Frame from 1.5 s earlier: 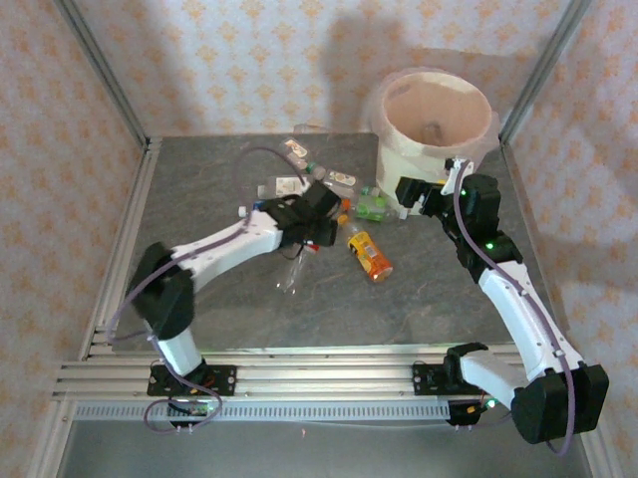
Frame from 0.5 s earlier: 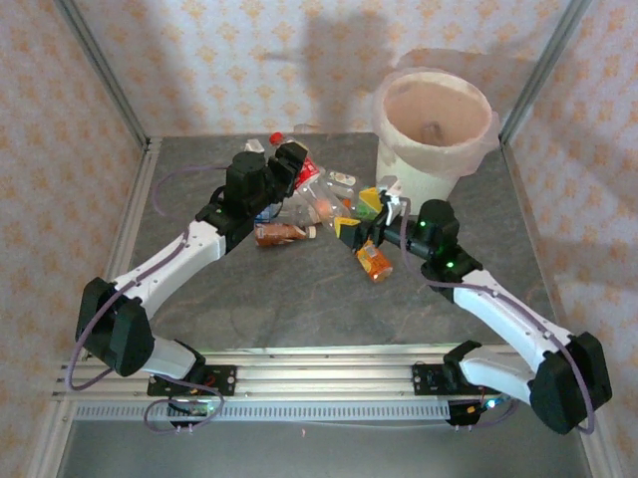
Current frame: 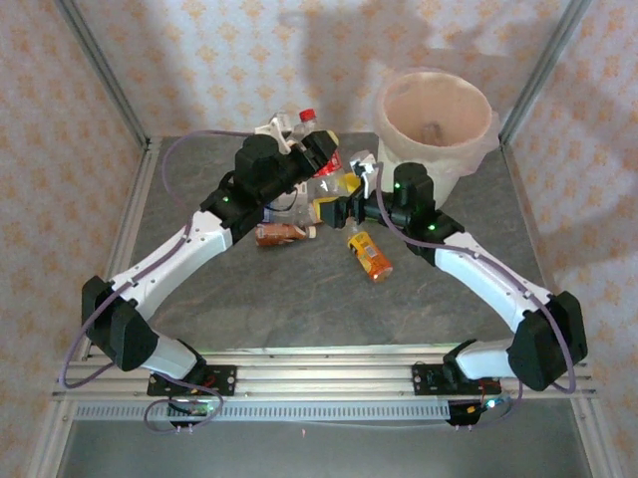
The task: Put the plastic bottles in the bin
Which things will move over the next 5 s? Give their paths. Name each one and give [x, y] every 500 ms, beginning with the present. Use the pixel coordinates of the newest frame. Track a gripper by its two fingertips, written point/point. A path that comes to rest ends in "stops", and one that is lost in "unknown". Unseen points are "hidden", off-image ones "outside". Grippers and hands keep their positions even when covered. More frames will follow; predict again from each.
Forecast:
clear cola bottle with red label: [324, 167] [349, 147] [374, 127] [435, 74] [440, 75] [429, 87] [412, 107] [409, 130] stops
robot's left gripper: [320, 149]/[333, 138] [325, 158]/[346, 145] [278, 156]/[307, 140] [244, 188]/[276, 168] [233, 199]/[264, 176] [230, 202]/[260, 179] [229, 205]/[258, 180] [234, 207]/[263, 184] [240, 215]/[268, 191] [246, 242]/[266, 213] [262, 255]/[276, 224]
robot's right gripper: [316, 202]/[337, 182] [324, 200]/[335, 192] [356, 165]/[370, 159] [417, 100]/[434, 98] [435, 90]/[451, 89] [419, 109]/[435, 107] [402, 125]/[423, 121] [400, 123]/[423, 119] [418, 99]/[453, 101] [362, 172]/[391, 155] [354, 187]/[381, 174]

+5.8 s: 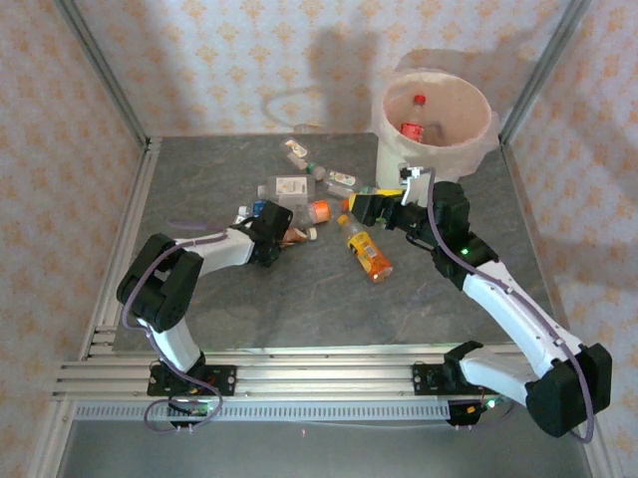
brown coffee bottle: [285, 236] [280, 235] [286, 218] [298, 201] [310, 192] [321, 189] [326, 186] [341, 184] [388, 130] [403, 134] [418, 137]
robot's left gripper: [266, 251]/[277, 225] [263, 246]/[273, 228] [262, 211]/[276, 199] [295, 181]/[310, 177] [301, 177]/[316, 174] [312, 175]/[326, 173] [319, 173]/[332, 173] [302, 168]/[329, 167] [244, 194]/[277, 180] [241, 205]/[274, 189] [242, 207]/[274, 191]
robot's right gripper: [352, 197]/[377, 193] [351, 196]/[375, 193] [347, 195]/[371, 194] [312, 219]/[333, 203] [304, 219]/[327, 204] [315, 204]/[346, 192] [315, 203]/[330, 195] [330, 197]/[344, 193] [372, 142]/[387, 140] [432, 108]/[450, 111] [428, 113]/[459, 119]

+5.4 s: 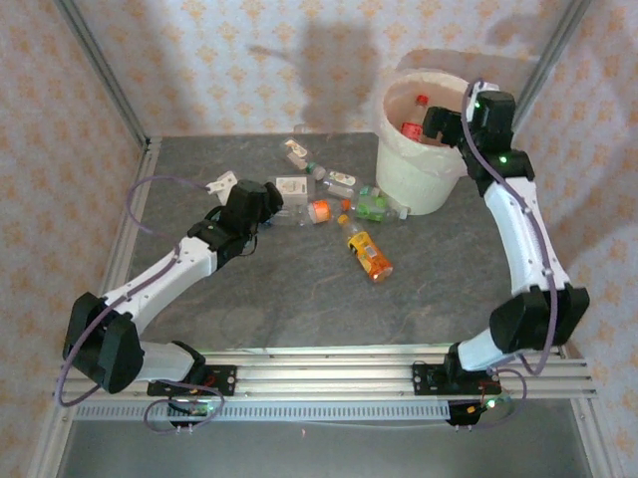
water bottle with blue label: [275, 213] [275, 213] [275, 213] [272, 215] [267, 213] [264, 207] [259, 198] [275, 183] [316, 165] [332, 169] [339, 171]
robot's left gripper: [238, 211]/[268, 192] [239, 214]/[266, 190] [246, 234]/[264, 206] [259, 227]/[270, 201] [262, 221]/[269, 202] [258, 214]/[267, 197] [248, 207]/[259, 191] [263, 184]/[279, 173] [308, 162]/[325, 159] [328, 165]/[341, 164] [336, 166]/[349, 166]
robot's right gripper: [434, 115]/[471, 124] [426, 144]/[465, 145] [425, 167]/[461, 168] [429, 175]/[466, 176] [429, 179]/[466, 180] [423, 179]/[456, 181] [412, 178]/[443, 177] [390, 182]/[419, 174] [355, 199]/[380, 184] [337, 204]/[359, 191] [326, 199]/[344, 187]

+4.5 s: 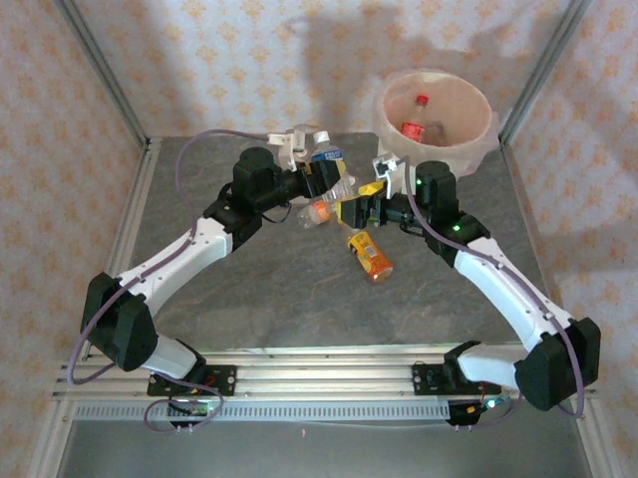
water bottle with blue label: [332, 169] [339, 171] [341, 170] [363, 156] hidden hidden hidden hidden hidden hidden hidden
robot's left gripper: [328, 165]/[341, 164] [336, 166]/[349, 166] [338, 165]/[354, 165] [320, 161]/[344, 156] [277, 180]/[302, 165] [265, 193]/[292, 176] [260, 197]/[288, 180] [259, 198]/[287, 181] [261, 201]/[289, 184] [263, 208]/[290, 189] [264, 213]/[291, 193]
robot's right gripper: [337, 204]/[359, 191] [326, 199]/[344, 187] [334, 194]/[345, 188] [345, 187]/[360, 182] [386, 139]/[405, 137] [436, 111]/[458, 111] [458, 116]/[482, 112] [460, 115]/[496, 109] [459, 115]/[501, 112] [376, 179]/[413, 170] [341, 240]/[369, 230]

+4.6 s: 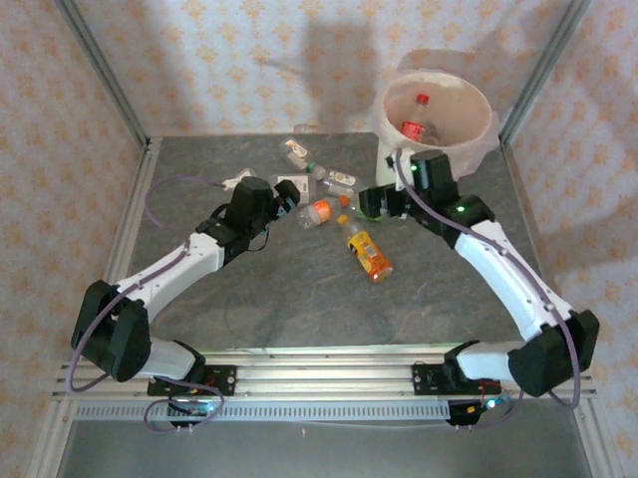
orange juice bottle with yellow cap: [366, 250] [366, 250] [363, 250] [367, 242] [382, 202] [411, 142] [445, 91] [458, 79] [437, 110] [419, 129] [412, 134]
robot's left gripper: [263, 209]/[290, 190] [263, 213]/[290, 193] [263, 215]/[290, 194] [262, 215]/[289, 195] [263, 213]/[289, 193] [262, 215]/[289, 194] [261, 218]/[288, 197] [260, 216]/[286, 196] [256, 218]/[282, 197] [256, 218]/[282, 197] [258, 222]/[285, 202]
robot's right gripper: [365, 196]/[399, 187] [340, 244]/[367, 234] [342, 246]/[365, 236] [350, 232]/[367, 226] [367, 188]/[385, 184] [395, 128]/[412, 126] [435, 70]/[453, 73] [448, 62]/[466, 66] [431, 91]/[462, 96] [431, 91]/[466, 97] [430, 93]/[468, 99]

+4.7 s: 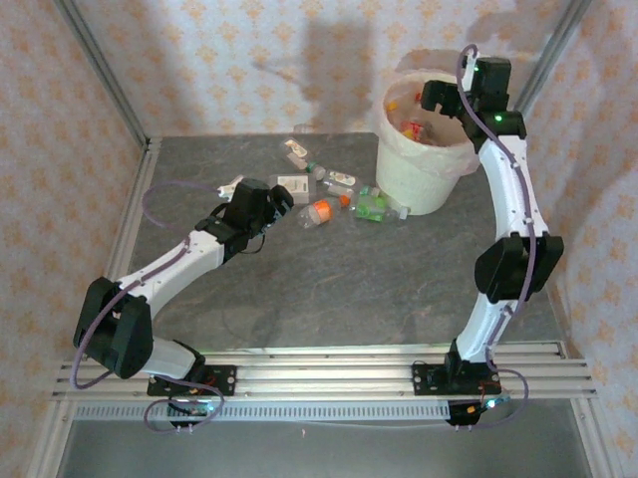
clear bottle with green label: [377, 209] [377, 209] [377, 209] [377, 209] [377, 209] [374, 223] [375, 240] [375, 244] [375, 246] [374, 243] [370, 216]
robot's left gripper: [256, 218]/[283, 197] [260, 224]/[287, 203] [259, 222]/[286, 202] [245, 213]/[274, 194] [240, 217]/[269, 197] [239, 220]/[268, 199] [240, 223]/[270, 203] stops
robot's right gripper: [430, 91]/[467, 97] [418, 109]/[454, 110] [352, 180]/[377, 155] [351, 213]/[370, 186] [351, 211]/[369, 186] [349, 228]/[367, 205] [353, 251]/[369, 226] [364, 260]/[375, 231] [366, 256]/[373, 238] [367, 245]/[376, 233] [356, 226]/[368, 217]

